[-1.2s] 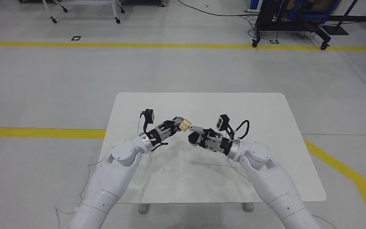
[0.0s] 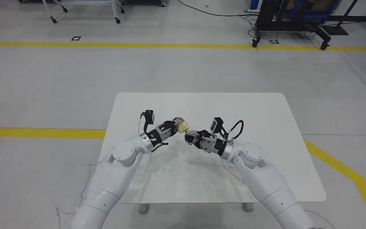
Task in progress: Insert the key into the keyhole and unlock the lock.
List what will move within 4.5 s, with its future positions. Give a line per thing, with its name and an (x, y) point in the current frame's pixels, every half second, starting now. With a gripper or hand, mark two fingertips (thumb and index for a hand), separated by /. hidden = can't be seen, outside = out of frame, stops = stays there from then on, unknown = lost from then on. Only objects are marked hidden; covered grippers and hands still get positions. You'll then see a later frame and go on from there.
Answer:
brass padlock: (181, 125) (184, 125) (186, 125) (185, 126) (183, 128) (184, 130) (196, 131) (208, 133) (211, 143) (213, 147)
small metal key: (187, 132) (191, 131) (193, 131) (191, 134) (188, 136) (187, 139) (198, 140) (209, 141) (212, 151) (213, 155)
robot's left gripper: (184, 119)/(184, 119) (186, 120)/(186, 120) (185, 118)/(185, 118) (184, 118)/(184, 118) (186, 120)/(186, 120) (186, 121)/(186, 121) (185, 127)/(185, 116) (181, 128)/(181, 112) stops
robot's right gripper: (186, 132)/(185, 134) (190, 130)/(190, 131) (195, 129)/(194, 130) (197, 120)/(193, 139) (187, 125)/(187, 136) (185, 132)/(185, 132) (187, 132)/(187, 132) (209, 135)/(209, 135) (210, 141)/(214, 149) (227, 129)/(232, 152)

